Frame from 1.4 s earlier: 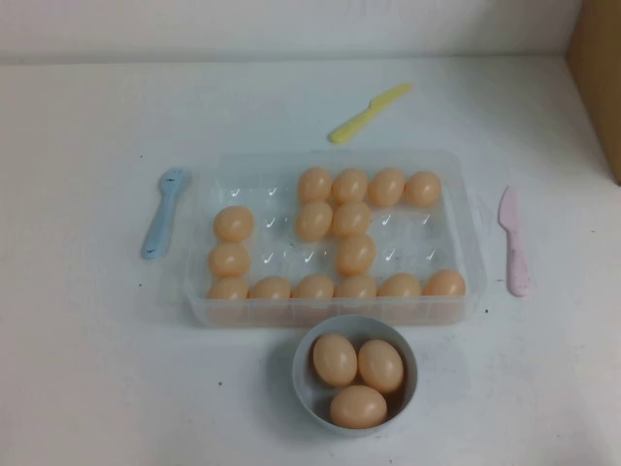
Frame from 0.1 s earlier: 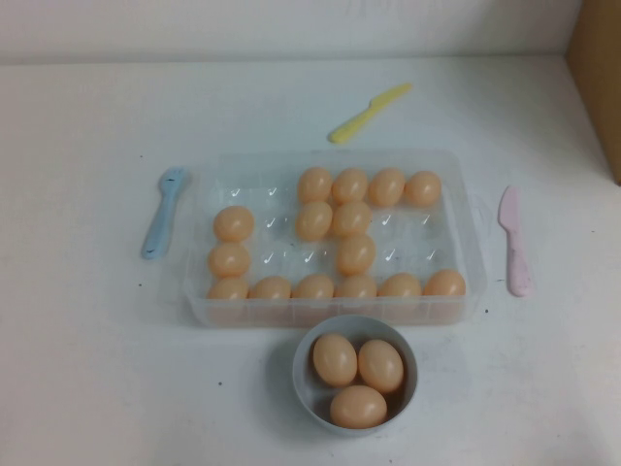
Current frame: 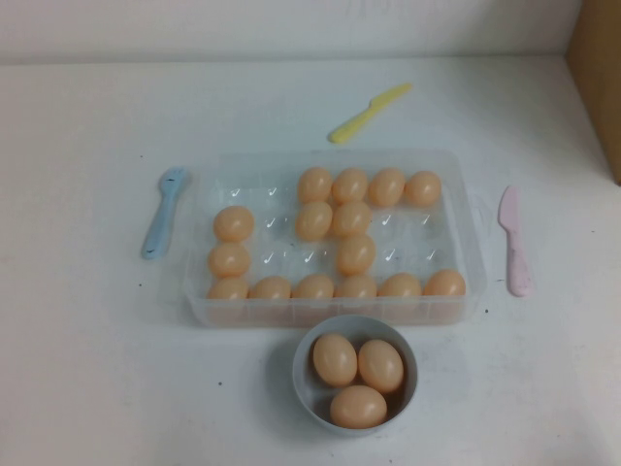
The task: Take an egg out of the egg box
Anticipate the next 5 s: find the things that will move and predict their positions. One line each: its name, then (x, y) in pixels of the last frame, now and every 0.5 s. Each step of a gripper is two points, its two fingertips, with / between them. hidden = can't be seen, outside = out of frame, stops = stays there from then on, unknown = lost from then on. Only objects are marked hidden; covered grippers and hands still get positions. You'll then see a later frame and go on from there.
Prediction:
robot's left gripper: outside outside outside outside outside (54, 287)/(54, 287) (163, 197)/(163, 197) (220, 177)/(220, 177) (212, 206)/(242, 226) (219, 210)/(250, 231) (221, 207)/(251, 228)

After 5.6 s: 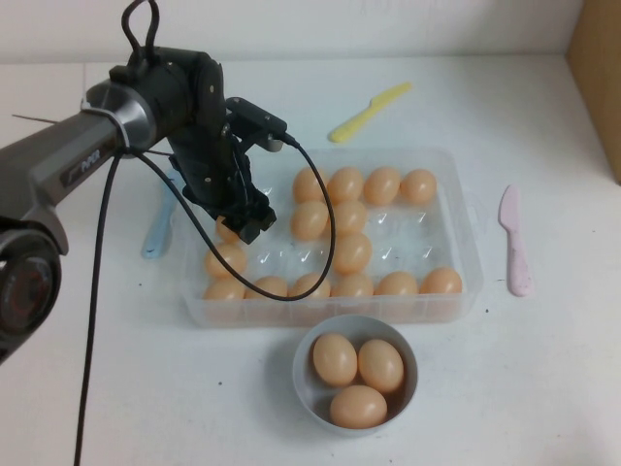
brown egg: (235, 225) (278, 207) (330, 224) hidden (356, 364) stops
robot's left gripper: (228, 219)/(249, 235) (267, 168)/(290, 187) (324, 274)/(344, 303) (367, 327)/(386, 358) (364, 329)/(391, 376) (350, 292)/(363, 312) (285, 266)/(285, 267) (219, 307)/(219, 307) (121, 333)/(122, 334) (48, 383)/(48, 383) outside

